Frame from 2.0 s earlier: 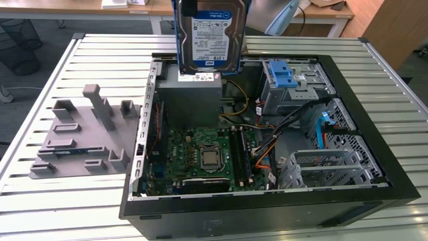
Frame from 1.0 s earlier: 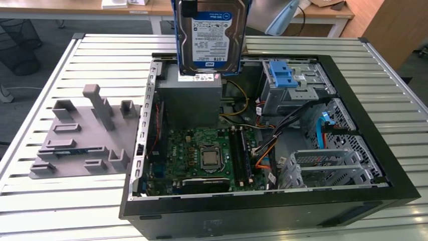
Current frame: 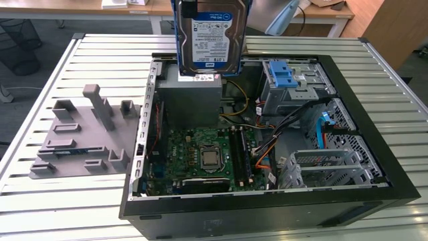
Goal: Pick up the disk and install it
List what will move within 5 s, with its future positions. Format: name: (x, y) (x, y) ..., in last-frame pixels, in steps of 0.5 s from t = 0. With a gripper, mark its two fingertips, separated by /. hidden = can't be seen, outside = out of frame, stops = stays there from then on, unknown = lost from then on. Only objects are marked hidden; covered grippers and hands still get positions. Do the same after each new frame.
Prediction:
hard disk in blue caddy: (211, 36) (212, 37) (212, 37) (212, 37) (214, 39) (215, 39) (217, 42) (222, 42) (226, 43) (228, 45) (231, 45)
gripper: (190, 8)/(190, 17) (190, 10)/(190, 19) (190, 10)/(190, 19) (190, 11)/(190, 20) (193, 11)/(193, 20) (193, 13)/(194, 22) (195, 15)/(195, 25) (201, 16)/(202, 25) (205, 17)/(206, 26) (206, 20)/(207, 29) (211, 20)/(212, 30)

